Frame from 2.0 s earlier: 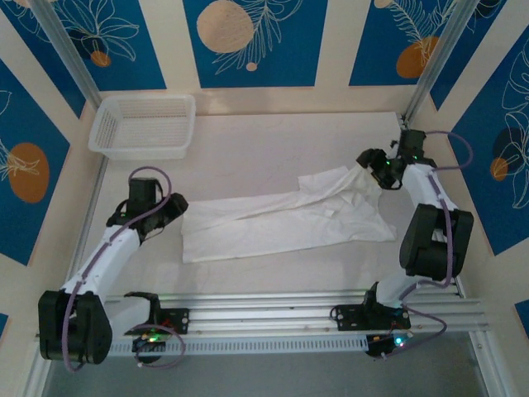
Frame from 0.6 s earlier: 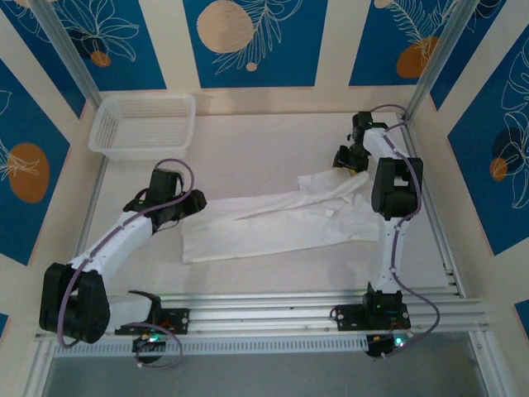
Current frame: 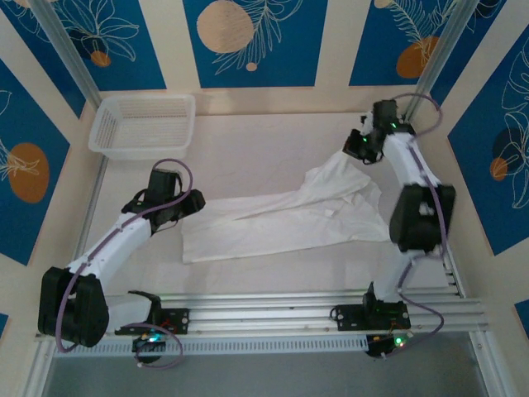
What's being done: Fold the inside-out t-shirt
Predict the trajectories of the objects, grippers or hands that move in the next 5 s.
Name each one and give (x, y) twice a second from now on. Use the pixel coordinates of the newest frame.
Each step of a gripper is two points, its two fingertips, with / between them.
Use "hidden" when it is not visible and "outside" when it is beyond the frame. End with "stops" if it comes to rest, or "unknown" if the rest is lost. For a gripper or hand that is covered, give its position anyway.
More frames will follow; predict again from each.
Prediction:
white t-shirt: (296, 217) (288, 222) (288, 222) (288, 222) (288, 222) (288, 222) (288, 222) (288, 222) (300, 201) (301, 190) (299, 183)
robot's left gripper: (188, 206)/(201, 201) (190, 206)/(204, 200) (210, 213)/(219, 210) (242, 213)/(252, 211) (306, 196)/(315, 196) (309, 211)/(315, 211) (292, 193)/(298, 193) (239, 234)/(239, 234) (255, 187)/(255, 187) (269, 158)/(269, 158) (261, 155)/(261, 155)
robot's right gripper: (346, 151)/(347, 151) (356, 222)/(361, 228) (330, 187)/(338, 193) (364, 205)/(373, 220) (357, 210)/(364, 226) (382, 196)/(386, 220) (356, 198)/(356, 199) (355, 206)/(355, 207) (356, 213)/(356, 214) (301, 245)/(302, 246) (359, 210)/(360, 211)

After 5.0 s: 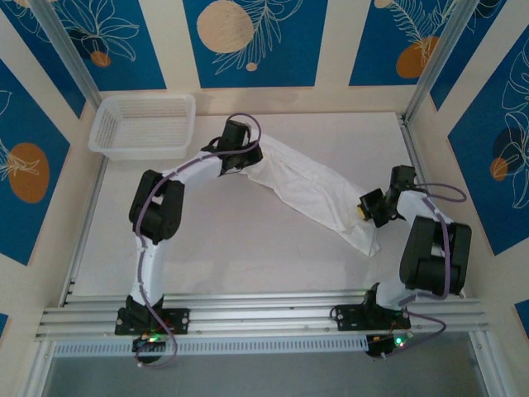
white t-shirt: (299, 183) (289, 188) (280, 194) (274, 197) (274, 197) (273, 197) (270, 196) (269, 196) (269, 196) (269, 202) (269, 209)
robot's left gripper: (261, 155)/(261, 155) (254, 154)/(254, 154) (252, 147)/(252, 147) (259, 143)/(261, 142) (241, 137)/(249, 134) (235, 213)/(244, 211) (234, 250)/(247, 244) (247, 252)/(256, 247) (250, 251)/(256, 248) (259, 243)/(259, 243) (246, 258)/(246, 258)
robot's right gripper: (359, 210)/(360, 211) (337, 215)/(337, 216) (287, 250)/(287, 250) (262, 248)/(262, 248) (319, 227)/(330, 235) (307, 244)/(316, 250) (299, 248)/(300, 249) (299, 249)/(300, 250) (301, 250)/(301, 251) (302, 253)/(303, 254) (304, 271)/(305, 271)

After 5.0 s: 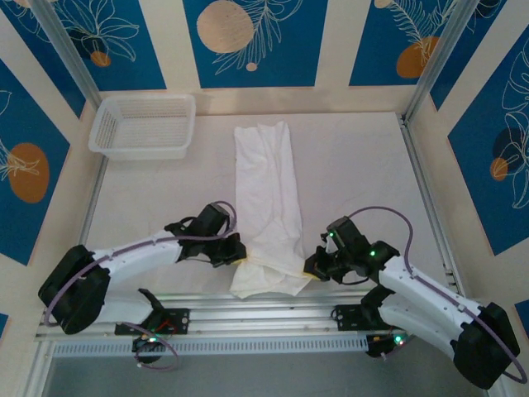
white t-shirt: (269, 209) (265, 180) (262, 161) (262, 150) (263, 149) (263, 149) (263, 151) (263, 179) (267, 221) (269, 220) (270, 218)
robot's left gripper: (246, 258)/(246, 258) (246, 188)/(246, 188) (240, 148)/(240, 148) (243, 140)/(245, 138) (232, 125)/(240, 118) (225, 179)/(235, 173) (236, 181)/(239, 179) (237, 223)/(237, 223) (229, 246)/(239, 241) (247, 237)/(257, 233) (251, 239)/(263, 234)
robot's right gripper: (304, 271)/(305, 271) (297, 174)/(298, 175) (289, 133)/(290, 134) (287, 115)/(291, 120) (301, 99)/(310, 112) (275, 173)/(287, 181) (278, 175)/(281, 176) (286, 214)/(286, 214) (293, 237)/(300, 240) (303, 206)/(312, 213) (296, 195)/(298, 196)

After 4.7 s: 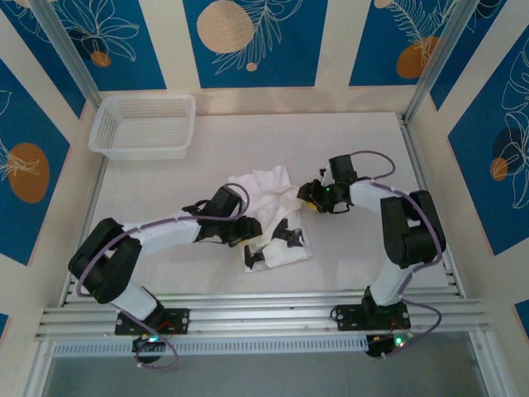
white t-shirt: (270, 219) (271, 217) (271, 216) (271, 214) (271, 213) (271, 213) (271, 213) (275, 223) (279, 233) (272, 170) (265, 176)
robot's left gripper: (249, 239)/(260, 234) (255, 239)/(264, 234) (252, 218)/(253, 217) (226, 184)/(231, 179) (207, 174)/(214, 167) (219, 190)/(231, 181) (232, 185)/(242, 178) (237, 181)/(237, 181) (245, 192)/(245, 192) (246, 129)/(246, 128) (239, 215)/(239, 215)
robot's right gripper: (298, 197)/(306, 203) (295, 196)/(296, 197) (292, 187)/(293, 187) (280, 158)/(285, 162) (290, 146)/(299, 153) (279, 162)/(291, 165) (272, 169)/(282, 172) (274, 172)/(275, 172) (283, 184)/(284, 184) (287, 118)/(288, 119) (289, 197)/(290, 197)

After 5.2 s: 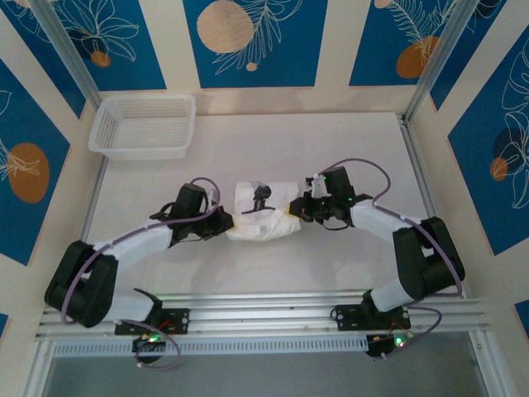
white t-shirt: (265, 211) (267, 196) (268, 193) (269, 192) (274, 191) (286, 188) (307, 188) (331, 188) (344, 168) (369, 141) (382, 125)
robot's left gripper: (234, 225)/(234, 225) (238, 177)/(238, 177) (239, 179)/(246, 178) (232, 160)/(246, 159) (230, 203)/(243, 198) (254, 192)/(263, 187) (314, 187)/(325, 184) (266, 148)/(282, 147) (240, 183)/(256, 183) (229, 185)/(245, 184) (208, 185)/(230, 184)
robot's right gripper: (288, 211)/(288, 211) (293, 173)/(294, 174) (290, 177)/(297, 182) (294, 174)/(304, 180) (292, 194)/(302, 200) (312, 199)/(322, 210) (338, 200)/(342, 219) (330, 198)/(331, 212) (338, 179)/(337, 185) (363, 150)/(362, 155) (370, 127)/(370, 142)

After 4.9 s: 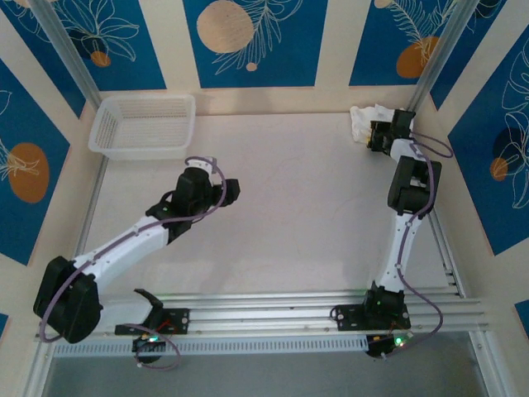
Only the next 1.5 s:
robot's left gripper: (214, 184)/(234, 183) (170, 186)/(202, 186) (132, 208)/(163, 201) (154, 191)/(182, 191)
robot's right gripper: (371, 126)/(369, 138) (373, 138)/(380, 155) (346, 190)/(367, 195) (337, 186)/(364, 187)

